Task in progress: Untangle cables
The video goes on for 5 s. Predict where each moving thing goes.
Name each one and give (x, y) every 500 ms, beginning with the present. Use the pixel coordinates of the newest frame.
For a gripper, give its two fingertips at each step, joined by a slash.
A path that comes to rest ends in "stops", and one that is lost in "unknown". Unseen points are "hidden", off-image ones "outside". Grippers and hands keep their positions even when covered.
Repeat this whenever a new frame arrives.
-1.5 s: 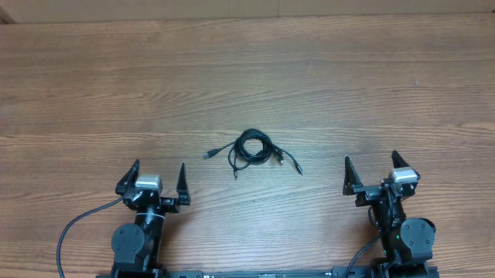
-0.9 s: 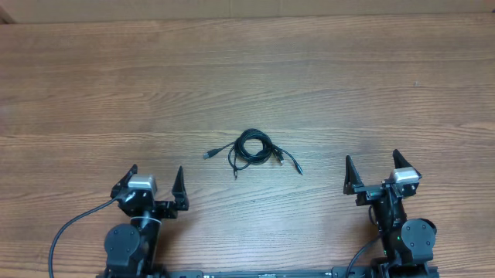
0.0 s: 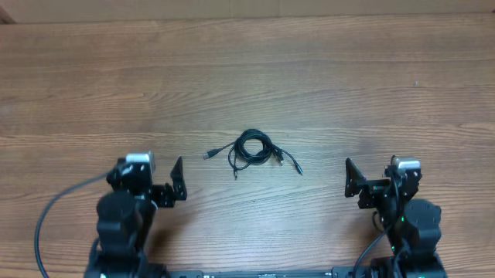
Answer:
black cable bundle: (253, 150) (253, 150) (253, 150) (253, 150) (253, 150) (254, 151) (257, 156) (264, 160) (272, 164) (274, 163) (282, 166)
robot's left gripper: (136, 158)/(179, 158) (139, 165)/(182, 164) (148, 134)/(188, 132) (184, 128)/(220, 130) (219, 136)/(243, 143) (229, 142)/(244, 147) (240, 147)/(241, 147) (254, 144)/(254, 144) (262, 149)/(262, 149) (265, 148)/(265, 148) (273, 151)/(273, 151)
robot's right gripper: (349, 160)/(389, 158) (347, 150)/(387, 150) (335, 139)/(373, 137) (334, 137)/(372, 135) (334, 137)/(372, 135) (334, 140)/(371, 138) (330, 139)/(366, 136) (311, 146)/(338, 143) (293, 159)/(305, 156) (294, 159)/(304, 156) (294, 157)/(300, 155)

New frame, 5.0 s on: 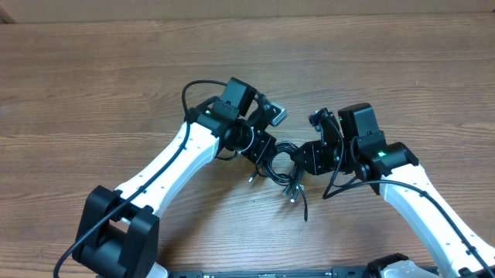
black cable bundle: (282, 166) (281, 164) (270, 152) (256, 138) (237, 125) (256, 136) (265, 138) (269, 139) (270, 142) (270, 143) (247, 136)
robot's left gripper: (273, 151)/(273, 151) (272, 148)/(272, 148) (241, 132)/(241, 132) (235, 134)/(235, 134) (223, 123)/(223, 123) (247, 133)/(247, 133) (263, 134)/(263, 134) (264, 137)/(265, 137) (266, 135)/(266, 135) (268, 134)/(268, 134) (238, 121)/(238, 121)
robot's right gripper: (294, 157)/(300, 155) (297, 156)/(297, 156) (304, 158)/(304, 158) (313, 161)/(314, 161) (307, 145)/(325, 146) (275, 136)/(287, 128) (274, 138)/(283, 131) (274, 135)/(285, 127) (277, 134)/(284, 129) (281, 138)/(281, 138) (307, 154)/(307, 154)

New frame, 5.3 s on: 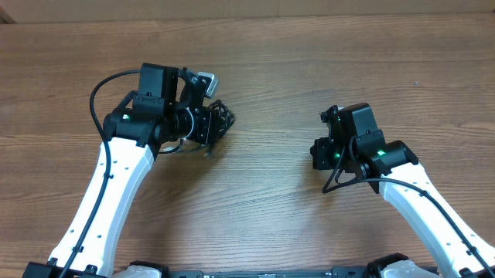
black cable bundle: (217, 124) (236, 148) (246, 162) (247, 163) (248, 164) (248, 163) (250, 164) (251, 165) (257, 161) (268, 147) (269, 135)
robot's left gripper: (219, 122)/(220, 122) (230, 129)/(234, 130) (208, 133)/(236, 140) (224, 138)/(246, 150) (240, 151)/(255, 164) (243, 146)/(258, 158) (247, 149)/(253, 154) (249, 151)/(251, 152) (260, 146)/(260, 146) (264, 132)/(264, 133) (271, 124)/(271, 124)
robot's right gripper: (312, 152)/(312, 152) (306, 153)/(306, 153) (306, 153)/(306, 153) (306, 153)/(306, 153) (306, 152)/(306, 152) (306, 152)/(306, 152) (306, 152)/(306, 152) (306, 152)/(306, 152) (291, 159)/(295, 158) (283, 162)/(300, 154) (292, 152)/(296, 150)

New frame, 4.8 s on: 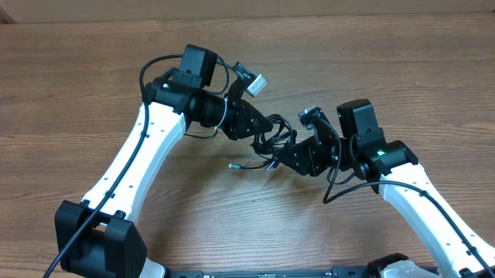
black cable bundle: (272, 141) (262, 124) (217, 120) (250, 126) (252, 123) (248, 118) (246, 115) (247, 118) (246, 121) (240, 115) (247, 117)
robot's left gripper: (271, 127)/(271, 127) (249, 109)/(249, 109) (220, 108)/(221, 109) (251, 114)/(251, 114) (258, 115)/(258, 115) (239, 99)/(240, 99) (241, 100)/(241, 100) (241, 101)/(241, 101) (240, 99)/(240, 99) (235, 96)/(235, 96) (241, 99)/(241, 99)
robot's right gripper: (282, 157)/(292, 151) (320, 155)/(321, 155) (301, 154)/(334, 155) (272, 146)/(297, 136) (268, 140)/(277, 130) (267, 139)/(274, 130) (267, 125)/(275, 114) (264, 126)/(271, 114) (269, 136)/(269, 136) (288, 147)/(293, 145) (269, 129)/(277, 122)

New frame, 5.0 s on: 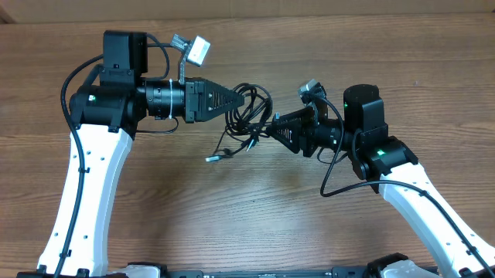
black cable bundle: (247, 117) (251, 118) (251, 110) (222, 112) (215, 126) (238, 160) (242, 167) stops
robot's left gripper: (241, 99)/(241, 99) (243, 99)/(243, 99) (242, 93)/(242, 93) (222, 96)/(223, 96) (217, 110)/(246, 122) (208, 112)/(241, 125) (225, 130)/(245, 137) (221, 148)/(244, 156) (210, 143)/(240, 153) (204, 139)/(235, 145) (222, 149)/(238, 151)
robot's right gripper: (269, 129)/(277, 122) (270, 131)/(270, 131) (296, 146)/(297, 146) (291, 148)/(318, 148) (316, 145)/(351, 153) (329, 148)/(364, 160) stops

